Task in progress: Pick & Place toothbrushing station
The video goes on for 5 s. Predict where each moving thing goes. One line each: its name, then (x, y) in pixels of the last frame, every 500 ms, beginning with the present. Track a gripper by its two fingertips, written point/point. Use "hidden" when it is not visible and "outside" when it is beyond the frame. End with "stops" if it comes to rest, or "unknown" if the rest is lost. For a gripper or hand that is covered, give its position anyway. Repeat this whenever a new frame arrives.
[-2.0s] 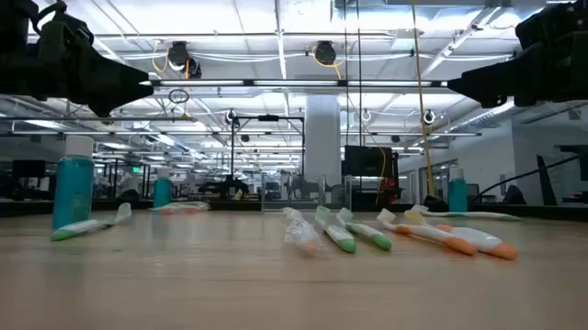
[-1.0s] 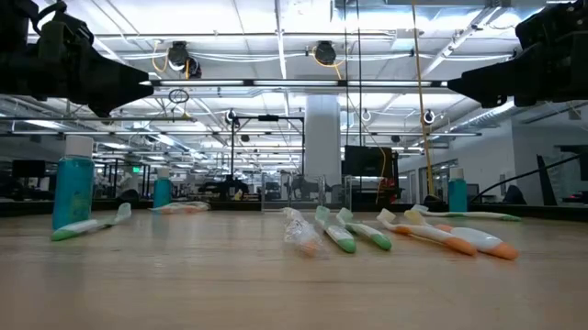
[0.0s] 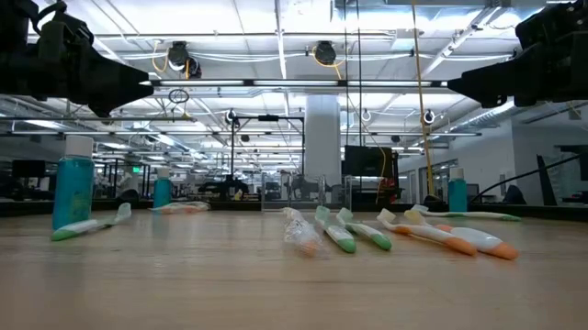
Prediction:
robot's right gripper: (462, 84)/(449, 92) (462, 84)/(449, 92) (462, 84)/(449, 92) (462, 84)/(449, 92) (462, 84)/(449, 92) (461, 75)/(449, 90) (456, 68)/(449, 96) (441, 70)/(437, 93) (416, 72)/(427, 80) (448, 123)/(471, 126) (445, 156)/(469, 159)

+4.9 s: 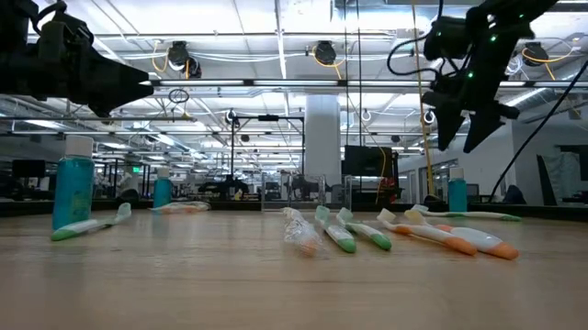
blue mouthwash bottle with white cap: (458, 192) (458, 192) (458, 192) (458, 192) (458, 192) (458, 192) (458, 192) (458, 192) (457, 192) (440, 189) (395, 170)
robot's right gripper: (444, 151)/(467, 153) (444, 169)/(467, 169) (446, 173)/(466, 173) (449, 173)/(463, 173) (453, 174)/(465, 174) (456, 174)/(464, 174) (455, 174)/(464, 174) (449, 173)/(462, 173) (451, 173)/(461, 173) (442, 171)/(449, 171) (398, 151)/(404, 155)

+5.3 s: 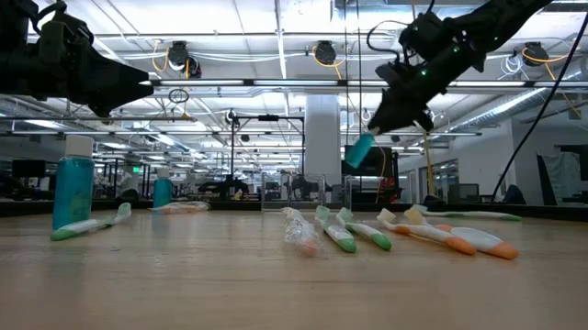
blue mouthwash bottle with white cap: (362, 148) (340, 147) (319, 146) (309, 152) (315, 164) (317, 173) (318, 186) (312, 189) stops
robot's right gripper: (370, 126)/(374, 131) (342, 93)/(346, 98) (313, 109)/(317, 113) (318, 137)/(322, 140) (322, 141)/(326, 143) (322, 153)/(326, 155) (321, 163)/(325, 165) (317, 164)/(323, 166) (321, 144)/(327, 147) (382, 87)/(385, 94) (418, 76)/(416, 84)

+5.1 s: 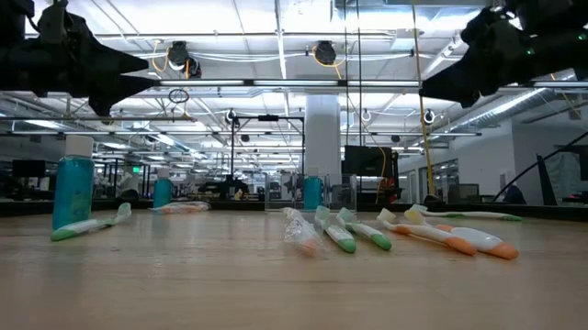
robot's left gripper: (154, 82)/(149, 65) (152, 101)/(158, 83) (154, 126)/(169, 125) (155, 144)/(170, 146) (172, 142)/(186, 139) (185, 167)/(202, 165) (160, 163)/(179, 166) (155, 165)/(174, 168) (149, 170)/(168, 174) stops
robot's right gripper: (424, 81)/(422, 89) (431, 96)/(429, 104) (429, 92)/(428, 100) (429, 90)/(427, 99) (429, 94)/(428, 102) stops

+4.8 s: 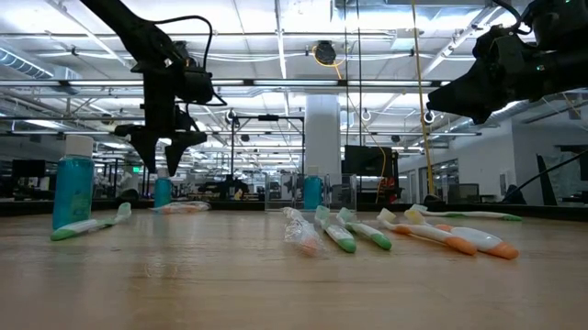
blue mouthwash bottle with white cap: (163, 190) (163, 190) (169, 187) (219, 131) (279, 91) (290, 123) (298, 149) (301, 163) (299, 178) (300, 186) (300, 188)
robot's left gripper: (153, 172)/(172, 175) (157, 173)/(168, 174) (168, 169)/(176, 170) (213, 111)/(220, 108) (271, 76)/(276, 73) (288, 119)/(293, 118) (293, 132)/(299, 131) (297, 145)/(303, 144) (297, 159)/(303, 158) (298, 170)/(303, 170) (295, 171)/(306, 171)

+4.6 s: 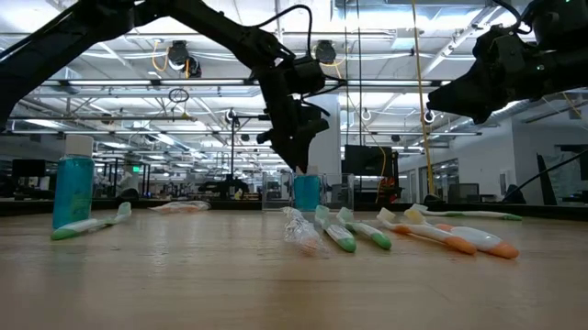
robot's left gripper: (297, 170)/(304, 171) (295, 171)/(306, 172) (294, 141)/(304, 140) (293, 62)/(300, 54) (286, 4)/outside (225, 18)/outside (173, 53)/(163, 40) (170, 87)/(162, 77) stops
robot's right gripper: (429, 95)/(428, 104) (429, 95)/(428, 104) (429, 95)/(429, 104) (430, 94)/(429, 103) (436, 80)/(431, 92) (436, 83)/(432, 96) (435, 100)/(432, 111) (429, 151)/(437, 156) (429, 196)/(438, 195) (433, 219)/(441, 218) (440, 220)/(441, 220)

